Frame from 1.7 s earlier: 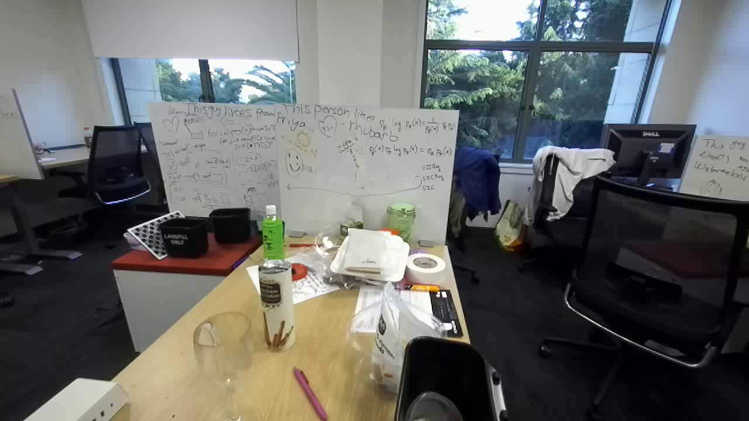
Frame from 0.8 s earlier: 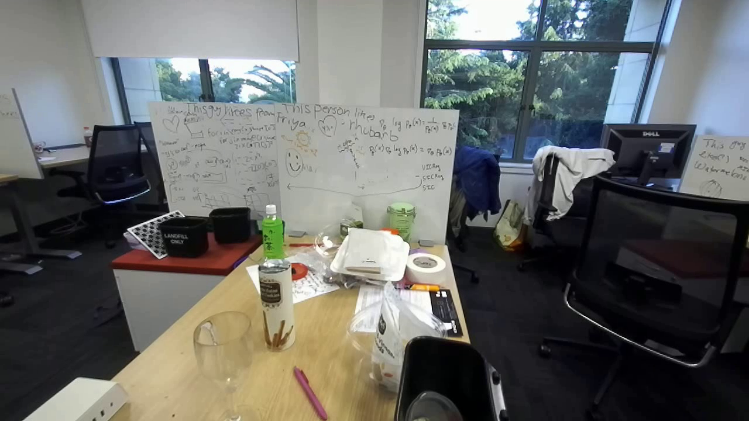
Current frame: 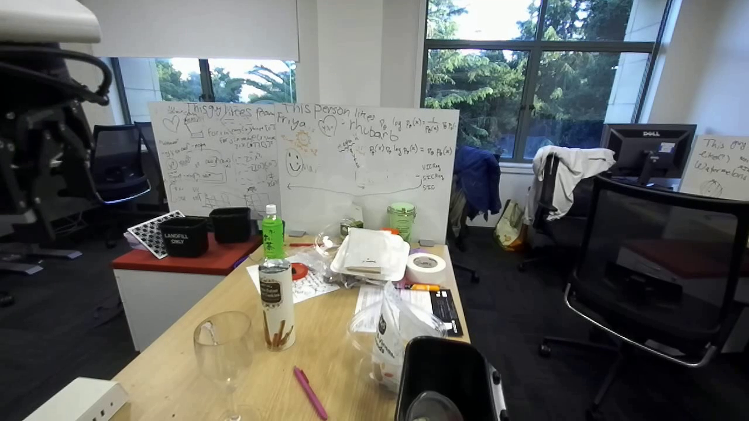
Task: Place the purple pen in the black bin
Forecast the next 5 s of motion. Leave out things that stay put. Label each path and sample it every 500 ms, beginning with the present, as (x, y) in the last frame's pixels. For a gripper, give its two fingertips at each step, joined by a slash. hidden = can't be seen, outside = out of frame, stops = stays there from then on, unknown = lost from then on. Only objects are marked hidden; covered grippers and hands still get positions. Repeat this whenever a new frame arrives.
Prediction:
gripper: (51, 238)/(87, 195) (49, 237)/(85, 194) (86, 249)/(140, 207) (185, 266)/(239, 229) (238, 294)/(291, 261) (271, 318)/(320, 284) (271, 322)/(320, 288) (279, 366)/(328, 334) (283, 392)/(330, 362) stops

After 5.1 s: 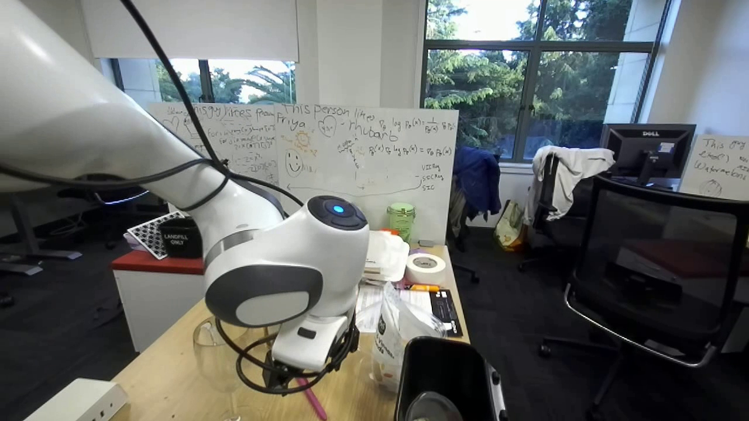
purple pen: (310, 394) (310, 394) (310, 394) (310, 394) (310, 394) (324, 387) (325, 388) hidden hidden hidden (461, 350)
gripper: (286, 392)/(333, 368) (296, 403)/(341, 384) (305, 416)/(350, 399) (305, 418)/(348, 399) (315, 412)/(345, 397) (328, 404)/(336, 400) (330, 404)/(336, 401) (341, 374)/(346, 372) (334, 332)/(340, 330) (387, 295)/(394, 294) (446, 346)/(453, 345)

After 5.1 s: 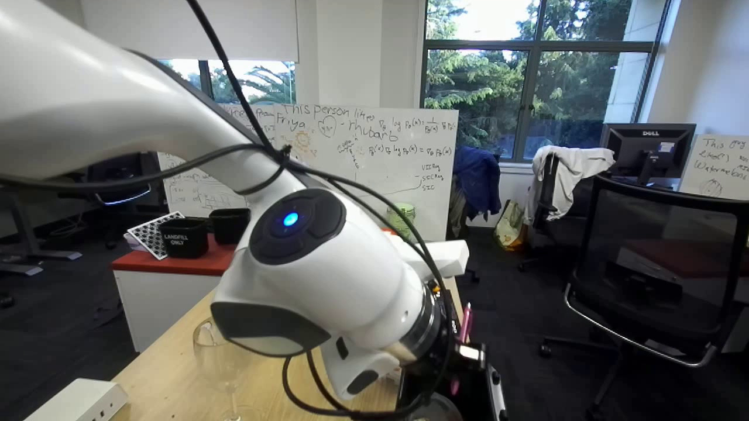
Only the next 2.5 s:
gripper: (454, 375)/(462, 376) outside (432, 395)/(472, 405) (406, 349)/(459, 354) (380, 310)/(433, 304) (336, 378)/(394, 364)

